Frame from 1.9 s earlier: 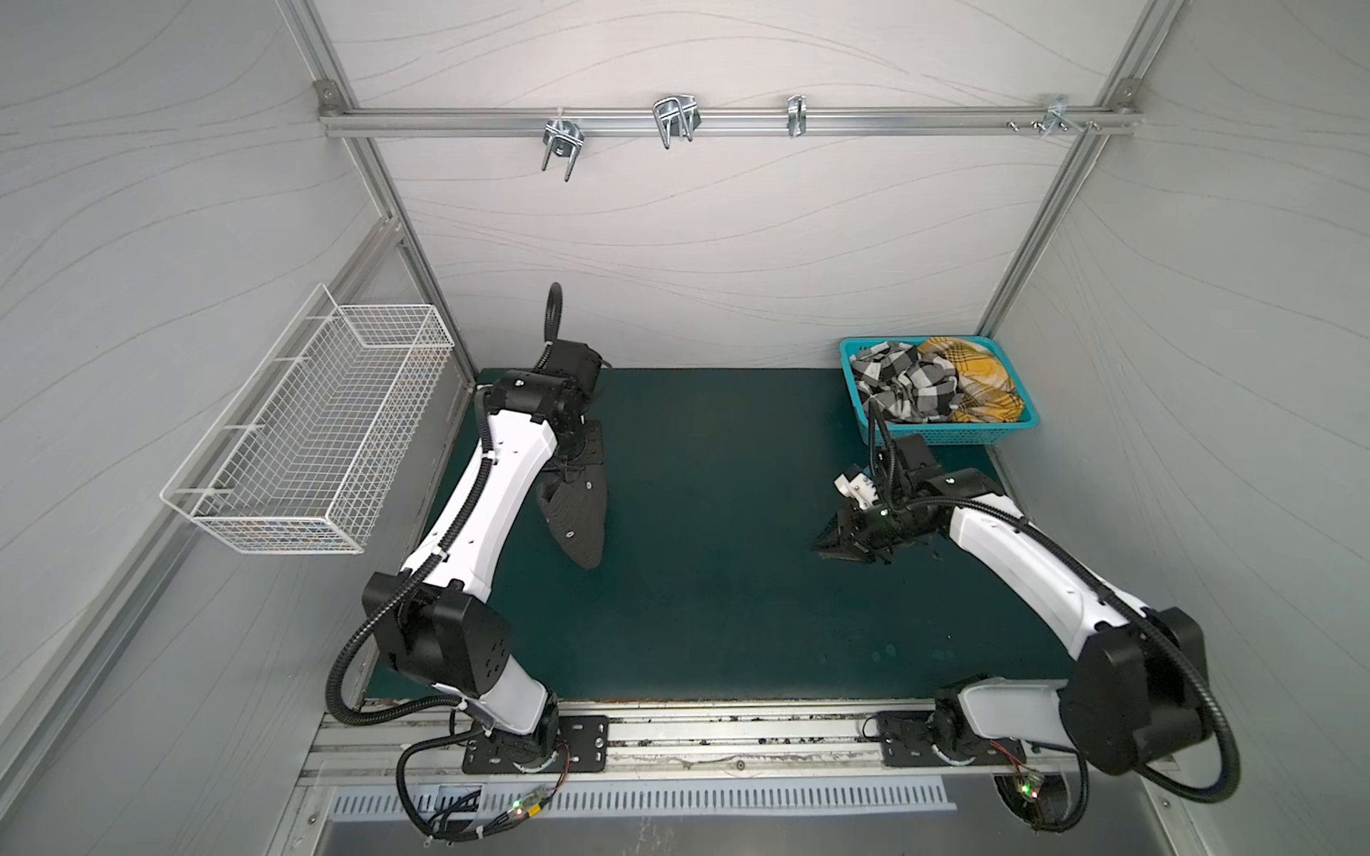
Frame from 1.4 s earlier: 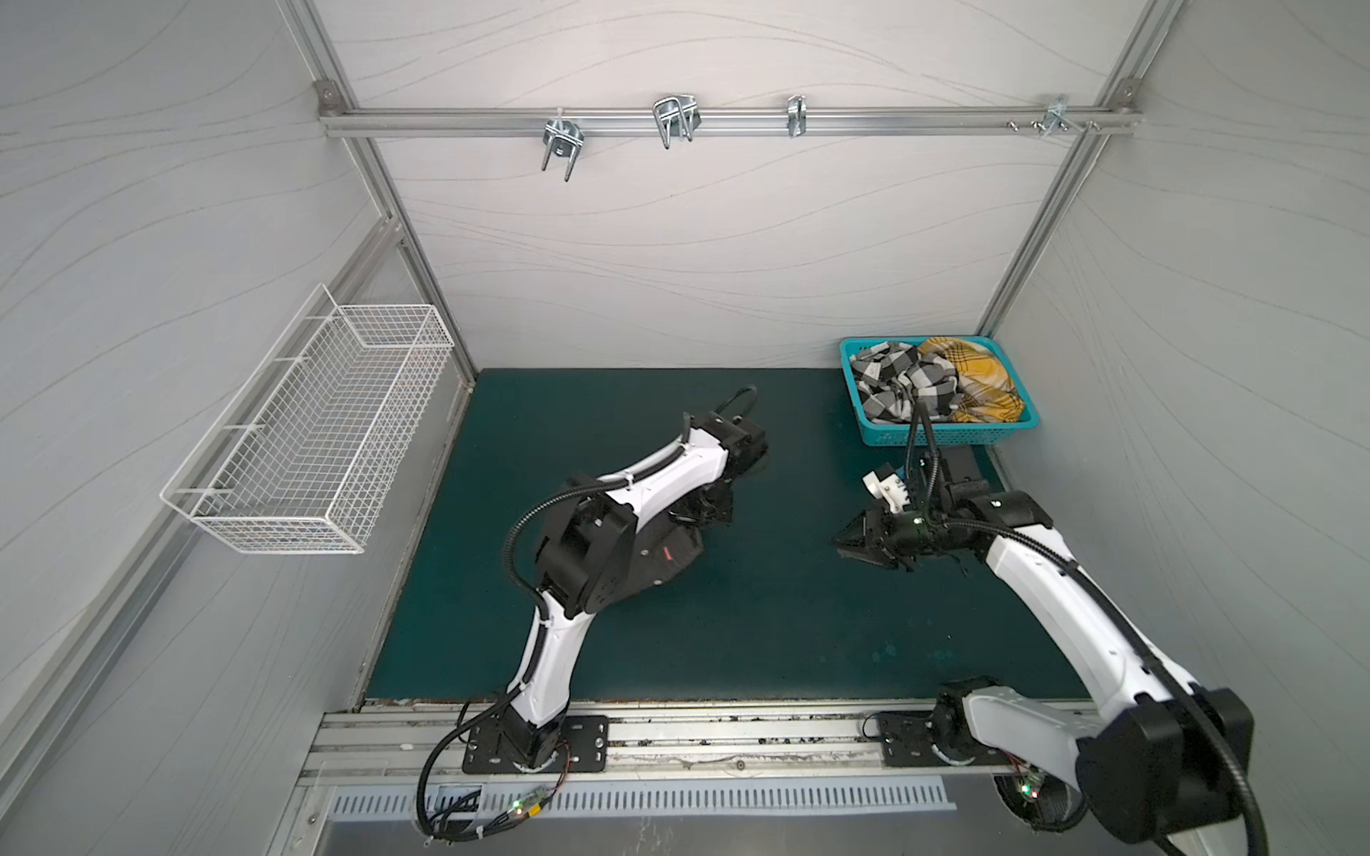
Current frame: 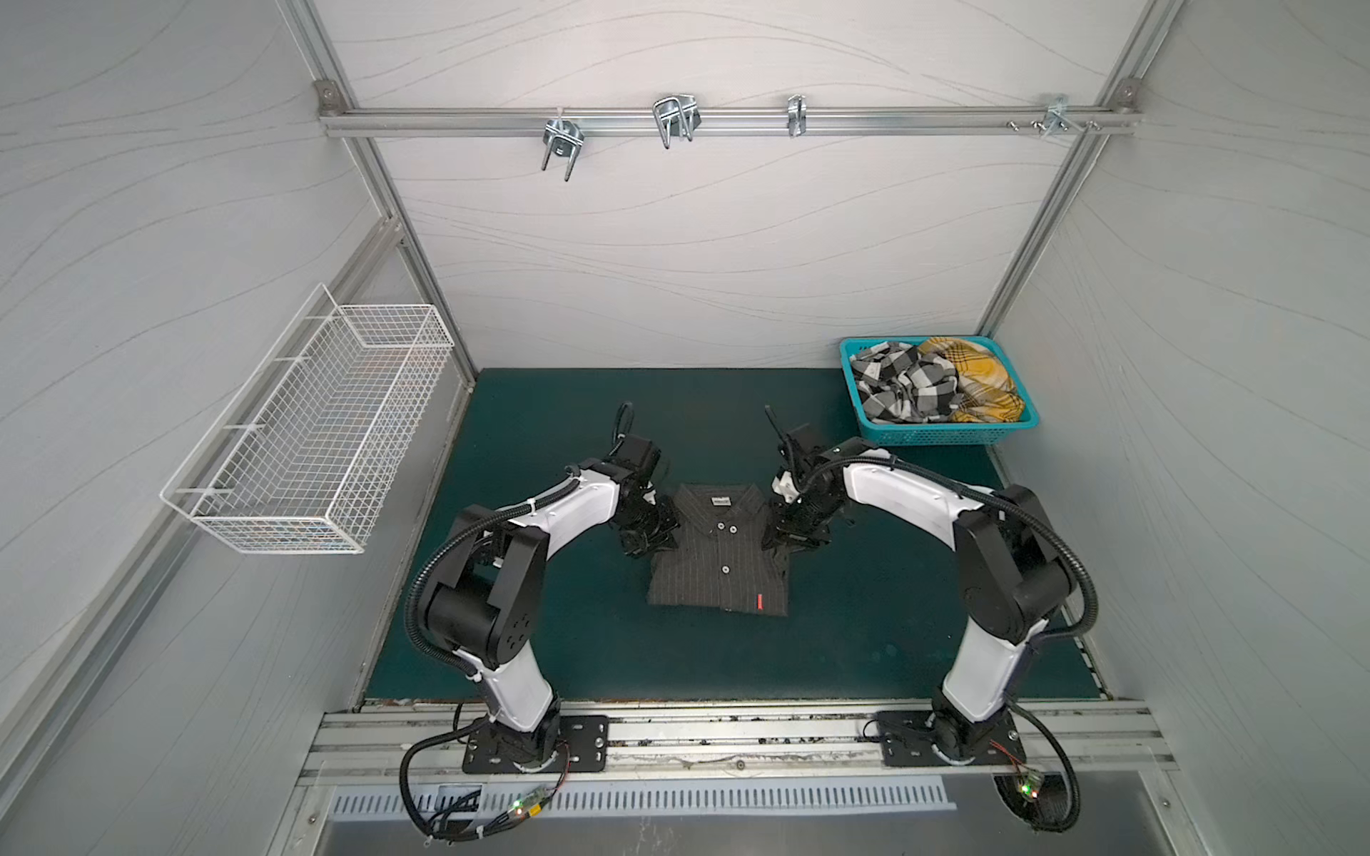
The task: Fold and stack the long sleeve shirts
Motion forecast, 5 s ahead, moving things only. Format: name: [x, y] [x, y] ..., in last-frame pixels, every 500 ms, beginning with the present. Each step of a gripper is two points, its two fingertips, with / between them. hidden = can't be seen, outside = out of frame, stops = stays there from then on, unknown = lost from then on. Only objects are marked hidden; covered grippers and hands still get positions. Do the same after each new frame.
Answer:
left gripper: [655, 554]/[674, 539] [655, 561]/[676, 550] [653, 572]/[672, 562] [652, 573]/[671, 562] [647, 562]/[667, 550] [644, 567]/[665, 556] [645, 574]/[664, 565] [648, 567]/[666, 558] [647, 535]/[666, 525] [650, 525]/[669, 515] [657, 516]/[676, 506]
right gripper: [777, 550]/[762, 541] [778, 564]/[764, 557] [772, 559]/[760, 550] [770, 563]/[753, 550] [778, 561]/[762, 553] [782, 564]/[767, 558] [779, 553]/[764, 547] [774, 561]/[757, 556] [768, 539]/[751, 534] [762, 541]/[745, 537] [749, 521]/[732, 516]

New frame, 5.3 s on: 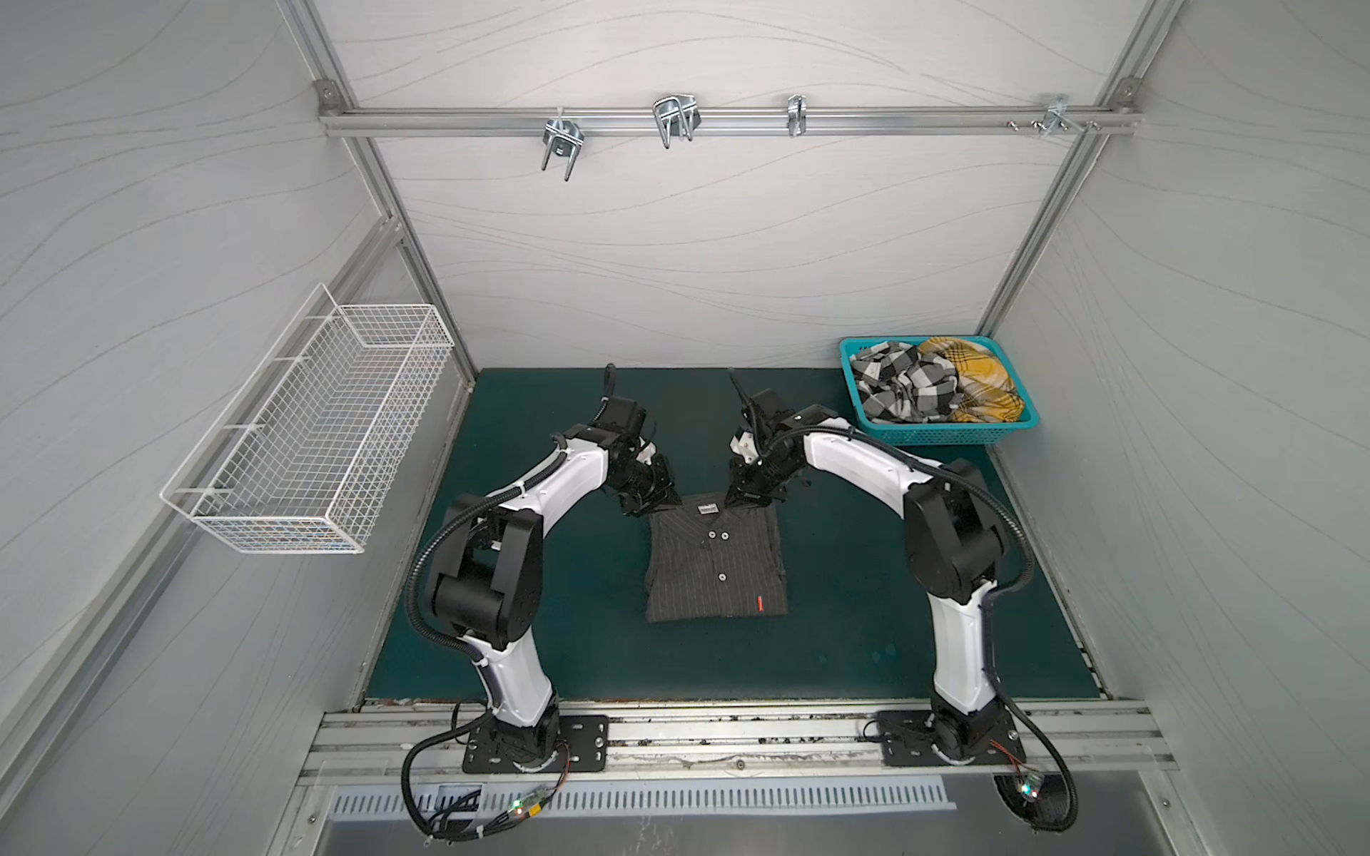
left gripper: [661, 509]/[681, 501] [654, 537]/[676, 529] [653, 550]/[674, 541] [653, 550]/[673, 543] [653, 550]/[672, 544] [653, 550]/[672, 544] [655, 552]/[673, 546] [662, 513]/[680, 506] [670, 481]/[688, 473] [673, 500]/[690, 492] [674, 503]/[691, 496]
right gripper: [741, 507]/[723, 503] [739, 524]/[722, 519] [758, 507]/[741, 499] [760, 511]/[744, 504] [763, 513]/[748, 509] [770, 507]/[759, 503] [788, 518]/[776, 514] [798, 523]/[785, 518] stops

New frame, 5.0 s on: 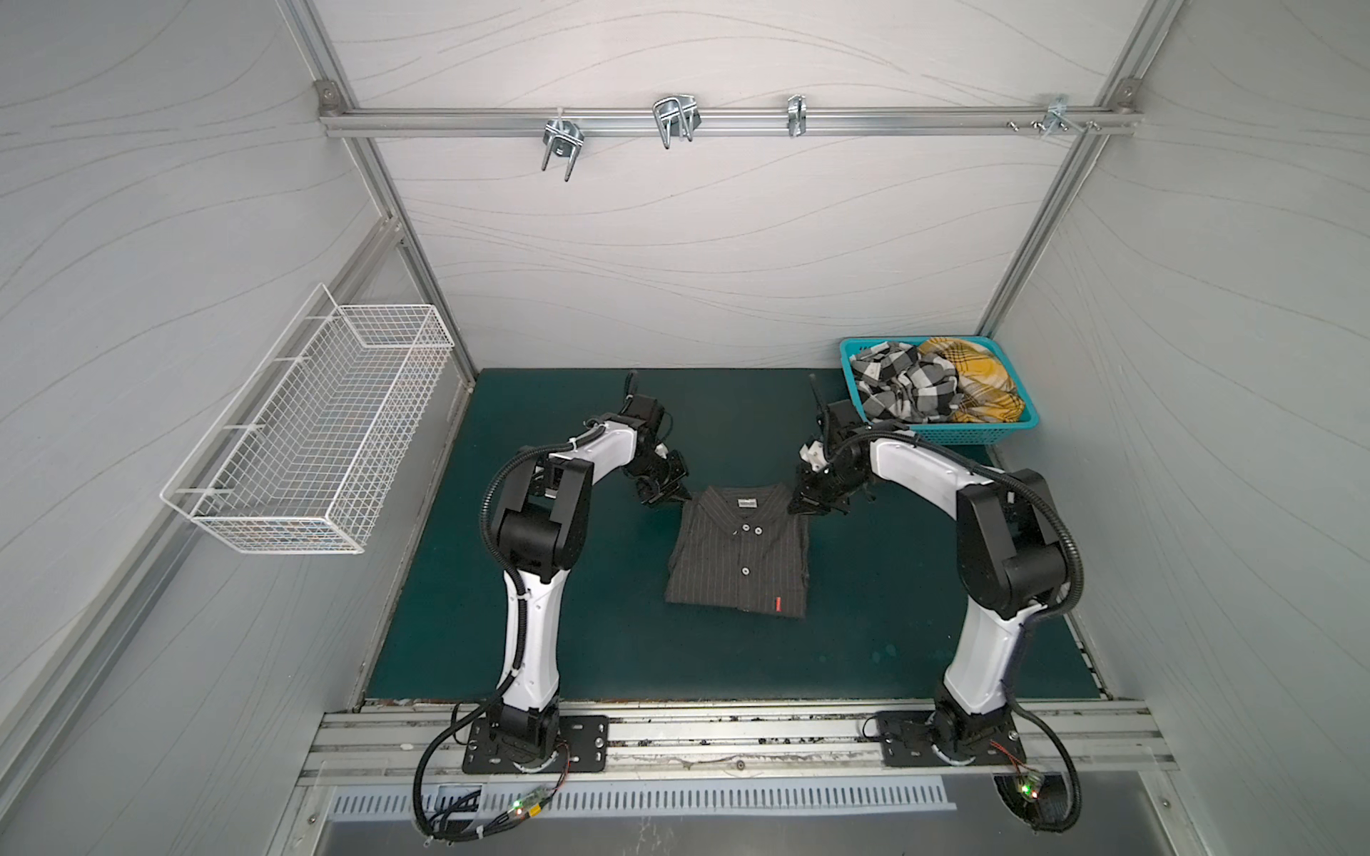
left gripper: [674, 503]/[691, 496] [673, 499]/[690, 491] [679, 514]/[697, 505] [685, 543]/[705, 534] [682, 556]/[702, 547] [684, 552]/[704, 545] [689, 546]/[709, 539] [701, 504]/[720, 496] [690, 527]/[710, 518] [666, 542]/[689, 525] [642, 557]/[667, 531]
right gripper: [803, 514]/[788, 509] [803, 508]/[788, 502] [803, 525]/[787, 520] [804, 545]/[787, 541] [805, 537]/[789, 533] [805, 565]/[788, 562] [801, 557]/[786, 554] [779, 519]/[762, 516] [781, 546]/[765, 543] [801, 555]/[786, 546] [821, 563]/[808, 549]

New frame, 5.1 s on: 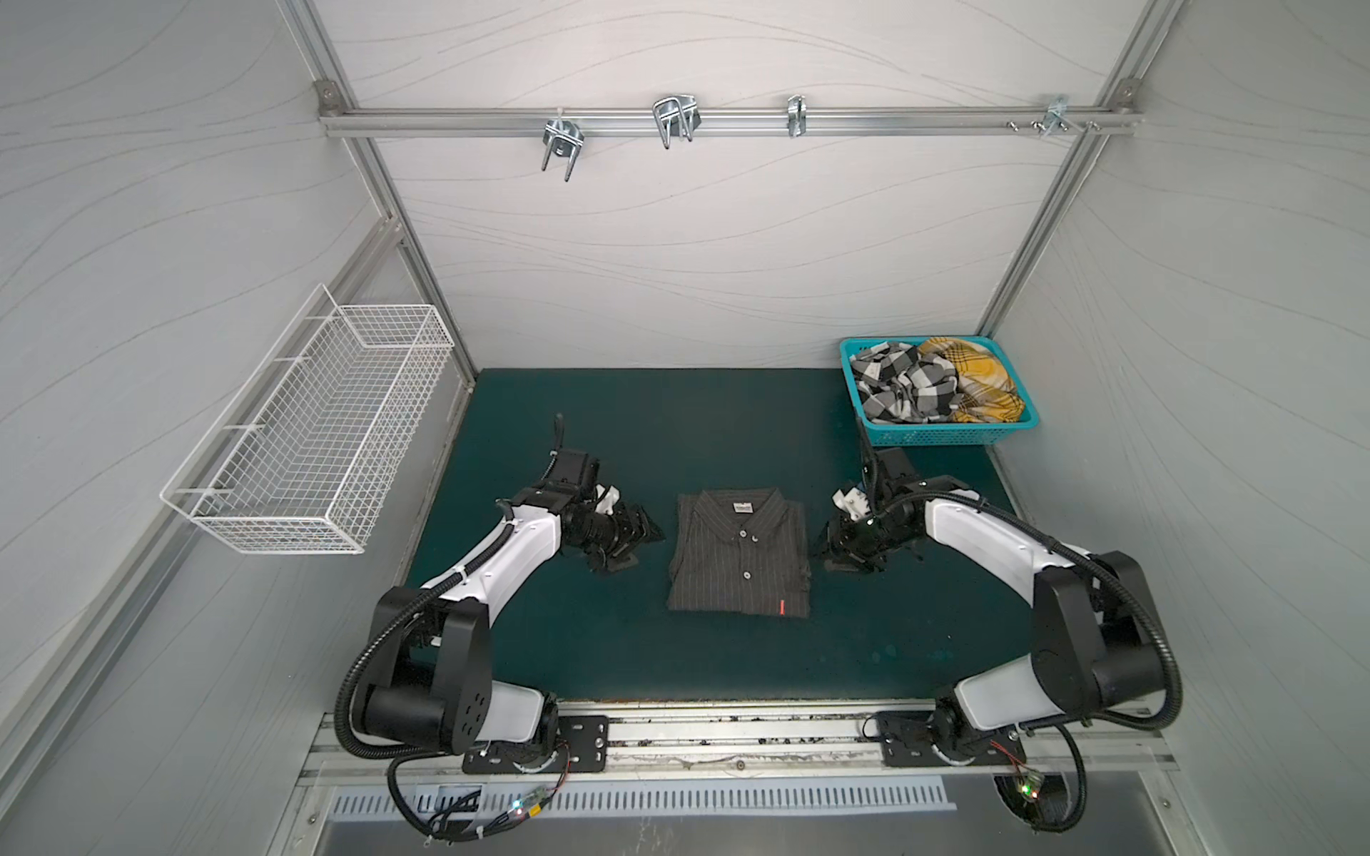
dark grey striped shirt: [741, 554] [741, 554] [741, 554] [742, 550] [712, 530] [640, 490] [576, 454] [546, 437] stops
left gripper: [636, 561]/[661, 533] [668, 574]/[691, 550] [672, 567]/[691, 552] [681, 553]/[693, 544] [658, 527]/[667, 520] [596, 485]/[604, 479] [540, 448]/[549, 442] [512, 432]/[520, 426] [509, 437]/[526, 427] [559, 473]/[580, 460] [588, 527]/[610, 512]
right gripper: [826, 565]/[814, 550] [816, 574]/[801, 559] [814, 576]/[801, 563] [814, 576]/[801, 563] [814, 574]/[801, 561] [814, 575]/[801, 562] [812, 576]/[799, 563] [805, 578]/[792, 565] [800, 561]/[784, 548] [832, 534]/[816, 518] [886, 529]/[871, 512]

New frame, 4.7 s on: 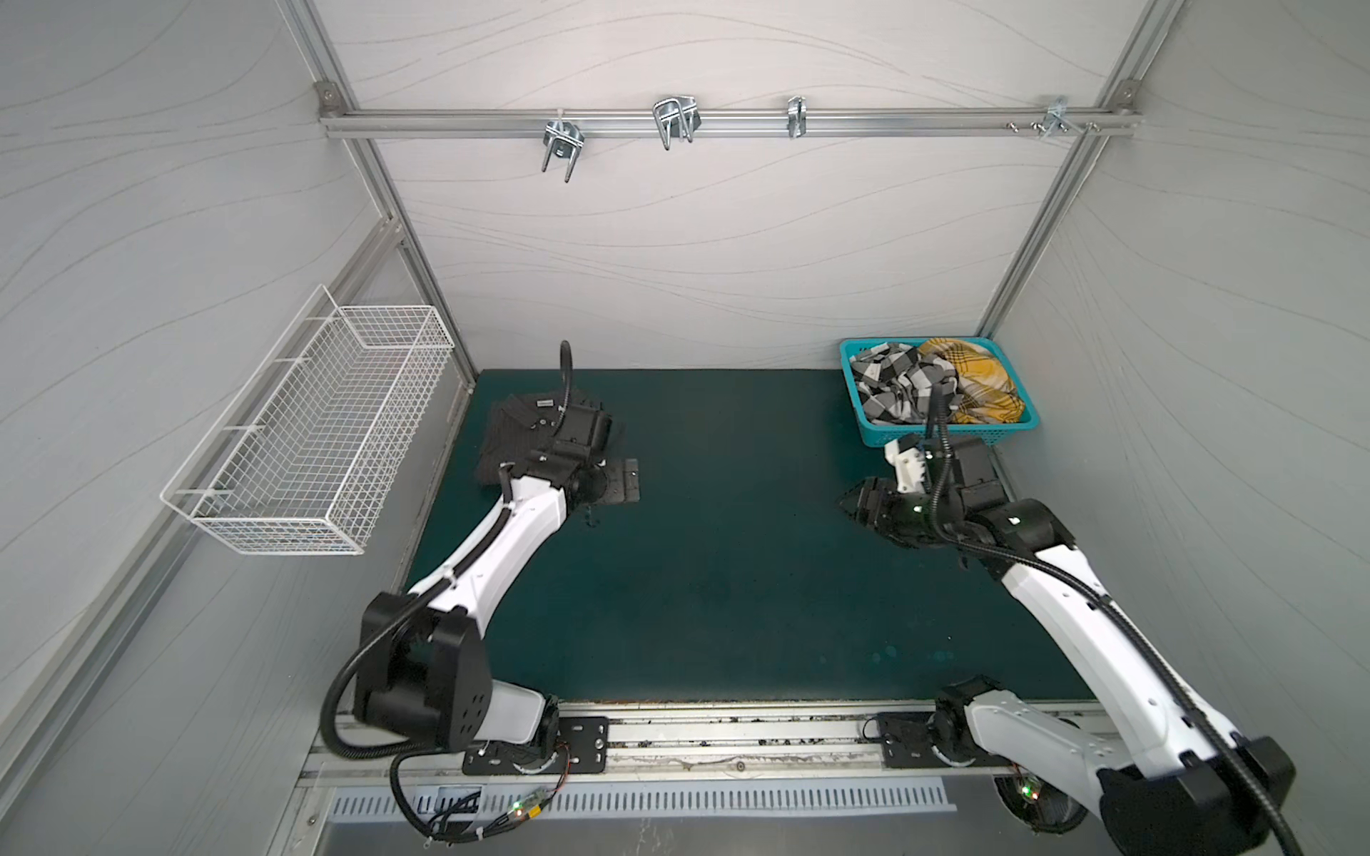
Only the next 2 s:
left gripper: [593, 496]/[614, 481] [584, 548]/[608, 533] [576, 528]/[599, 517] [574, 519]/[597, 509] [574, 514]/[597, 505]
right gripper: [854, 520]/[839, 503] [908, 535]/[893, 518] [890, 528]/[877, 511] [882, 523]/[869, 506] [878, 520]/[865, 503]

